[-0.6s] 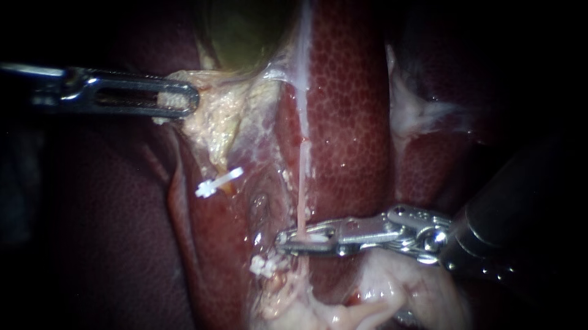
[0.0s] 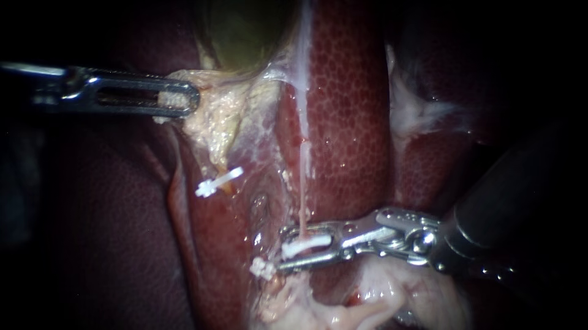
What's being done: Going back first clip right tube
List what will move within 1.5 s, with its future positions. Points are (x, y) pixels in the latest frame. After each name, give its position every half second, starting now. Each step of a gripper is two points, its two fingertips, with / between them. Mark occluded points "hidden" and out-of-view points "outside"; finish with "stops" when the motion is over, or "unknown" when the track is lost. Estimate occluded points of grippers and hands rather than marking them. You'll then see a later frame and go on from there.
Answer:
right gripper: (284, 231)/(277, 269) (300, 225)/(296, 268) (330, 186)/(330, 240) (343, 166)/(344, 224)

